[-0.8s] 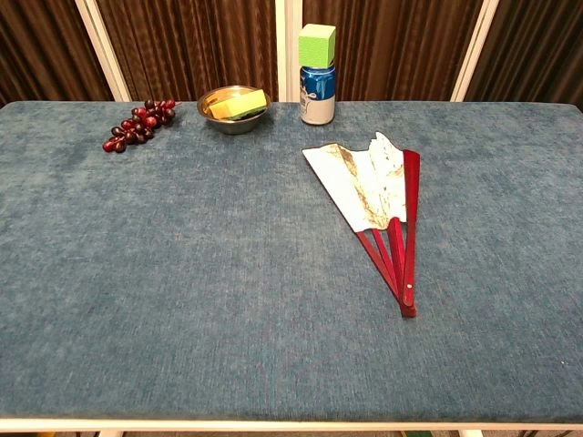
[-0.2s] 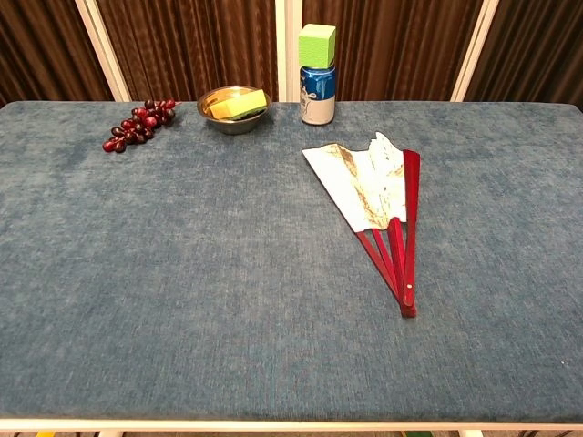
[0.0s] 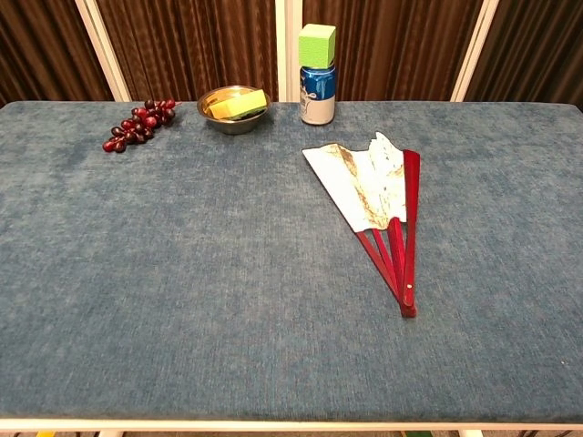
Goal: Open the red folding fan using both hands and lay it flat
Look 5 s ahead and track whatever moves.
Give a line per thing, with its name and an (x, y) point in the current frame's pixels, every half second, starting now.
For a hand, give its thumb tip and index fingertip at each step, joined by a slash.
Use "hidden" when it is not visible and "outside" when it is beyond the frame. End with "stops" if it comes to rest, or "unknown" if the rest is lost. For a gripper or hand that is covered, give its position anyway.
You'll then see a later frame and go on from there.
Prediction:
red folding fan: (375, 206) (375, 206) (375, 207) (357, 197) (342, 168) (302, 93) (241, 31) (202, 36) (200, 43) (207, 49) (234, 49)
left robot hand: outside outside outside outside outside outside (140, 96)/(134, 54) (217, 105)/(193, 52) (220, 88)/(199, 79) (206, 83)/(190, 103) (165, 94)/(144, 97)
right robot hand: outside (464, 220)/(429, 176) (417, 223)/(394, 193) (397, 203)/(381, 189) (373, 162)/(358, 153) (334, 74)/(322, 68) (280, 4)/(273, 0) (226, 9)/(225, 0) (216, 19)/(218, 0) (217, 15)/(221, 0) (257, 6)/(258, 0)

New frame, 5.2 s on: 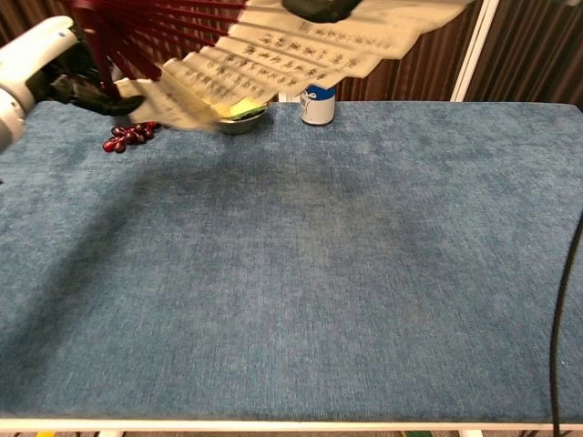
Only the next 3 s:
red folding fan: (251, 47) (265, 63) (279, 84) (286, 137) (294, 174) (299, 194) (304, 207)
left robot hand: (143, 99)/(117, 89) (99, 106)/(80, 96) (89, 125)/(77, 112) (97, 151)/(96, 127) (106, 177)/(123, 99) (85, 180)/(105, 75) (30, 174)/(56, 67)
right robot hand: (283, 4)/(281, 0) (328, 27)/(315, 10) (364, 72)/(349, 55) (406, 135)/(393, 121) (433, 183)/(402, 155) (492, 205)/(409, 112) (567, 166)/(499, 53)

